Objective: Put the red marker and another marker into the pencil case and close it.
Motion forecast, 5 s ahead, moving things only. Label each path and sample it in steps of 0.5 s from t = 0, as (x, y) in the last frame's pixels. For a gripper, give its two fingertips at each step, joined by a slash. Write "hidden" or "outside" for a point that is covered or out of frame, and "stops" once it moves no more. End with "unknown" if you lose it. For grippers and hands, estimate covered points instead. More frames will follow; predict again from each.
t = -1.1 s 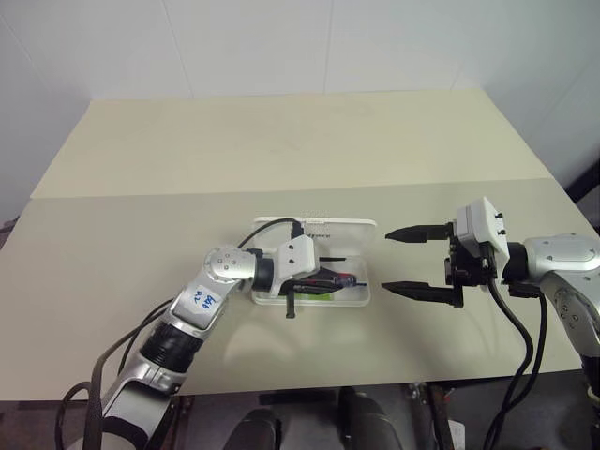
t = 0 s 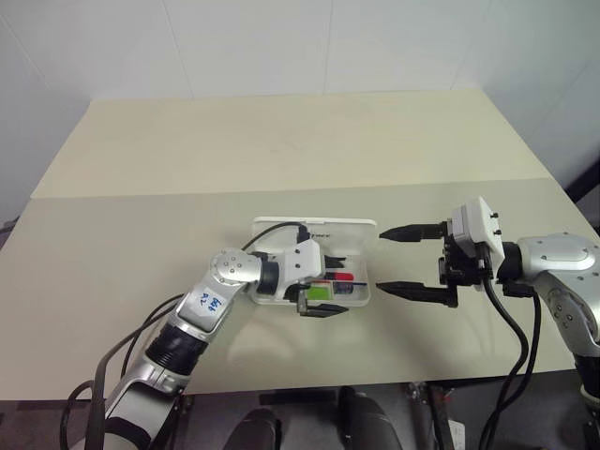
white pencil case: (311, 262) (311, 262) (311, 262) (311, 262) (311, 262) (311, 262) (310, 263) (309, 267) (310, 275) stops
left gripper: (345, 264)/(349, 309) (327, 265)/(332, 311) (279, 258)/(286, 305) (230, 240)/(241, 276) (226, 241)/(227, 245) (227, 219)/(228, 223) (245, 214)/(247, 217) (266, 228)/(267, 232) (282, 255)/(284, 259) (298, 272)/(298, 275) (303, 261)/(304, 264)
right gripper: (379, 235)/(375, 285) (374, 235)/(371, 284) (374, 232)/(372, 281) (374, 224)/(372, 271) (375, 214)/(371, 262) (374, 201)/(367, 252) (372, 206)/(363, 256) (372, 209)/(362, 257) (372, 207)/(362, 255) (369, 207)/(359, 254) (365, 209)/(355, 256)

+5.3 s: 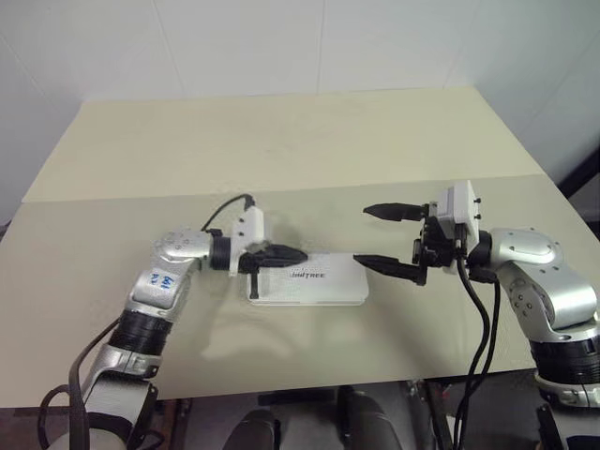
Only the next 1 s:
left gripper: (307, 254)/(307, 258) (246, 223)/(258, 245) (219, 207)/(242, 247)

